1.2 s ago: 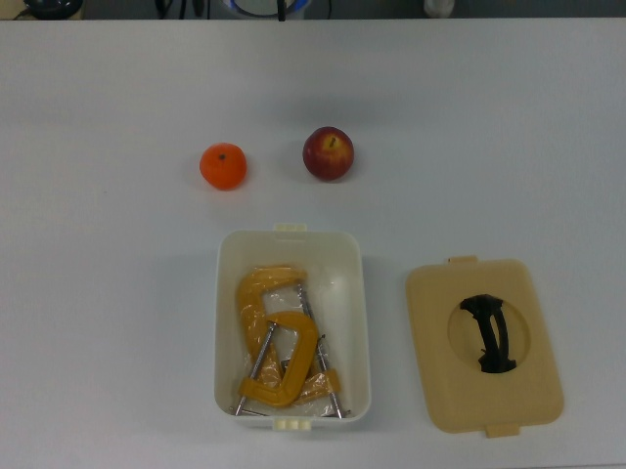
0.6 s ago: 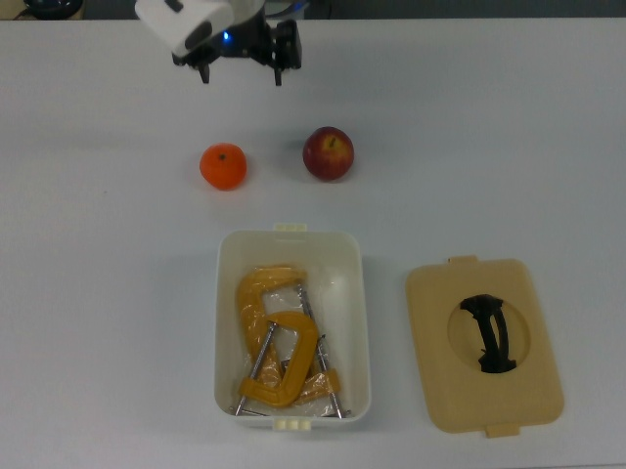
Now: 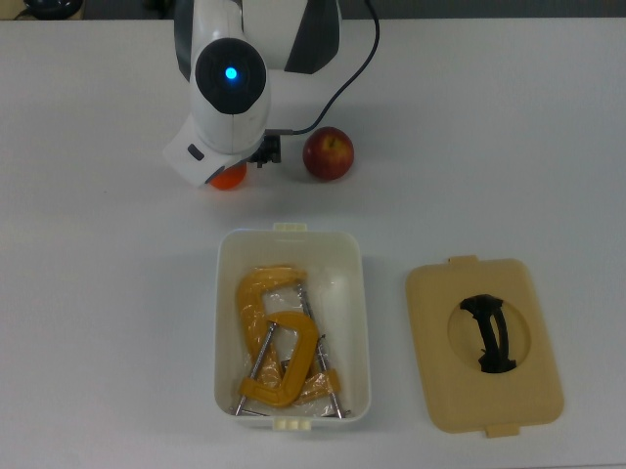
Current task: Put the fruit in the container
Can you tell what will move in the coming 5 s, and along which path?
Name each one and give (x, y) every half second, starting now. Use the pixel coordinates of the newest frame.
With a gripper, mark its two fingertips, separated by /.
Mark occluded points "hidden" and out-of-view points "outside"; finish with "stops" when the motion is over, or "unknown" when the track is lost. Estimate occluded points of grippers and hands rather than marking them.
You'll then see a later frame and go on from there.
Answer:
orange tangerine: (223, 166) (223, 165) (218, 177) (252, 240) (281, 294) stops
red apple: (328, 153) (328, 153) (328, 153) (328, 153) (328, 153) (328, 153) (325, 152) (322, 151) (318, 159) (312, 206) (324, 296)
gripper: (202, 161)/(258, 162) (202, 168)/(250, 169) (182, 165)/(236, 170) (221, 244)/(281, 249) (248, 263)/(317, 268) (301, 181)/(362, 185) (298, 158)/(350, 154) (299, 154)/(349, 149) (296, 162)/(349, 160) (279, 198)/(344, 200) (280, 237)/(349, 242)

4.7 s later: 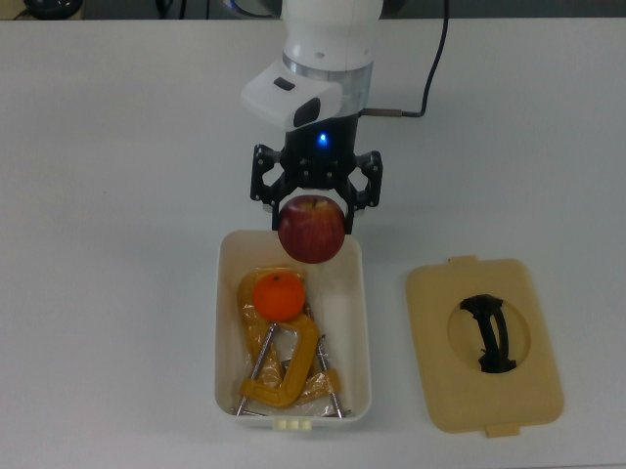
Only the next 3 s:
red apple: (311, 229) (331, 333) (322, 371) (319, 387) stops
gripper: (279, 225)/(344, 228) (279, 235)/(350, 242) (253, 136)/(320, 151) (200, 58)/(272, 64) (190, 37)/(265, 42) (176, 35)/(250, 42) (162, 34)/(236, 42)

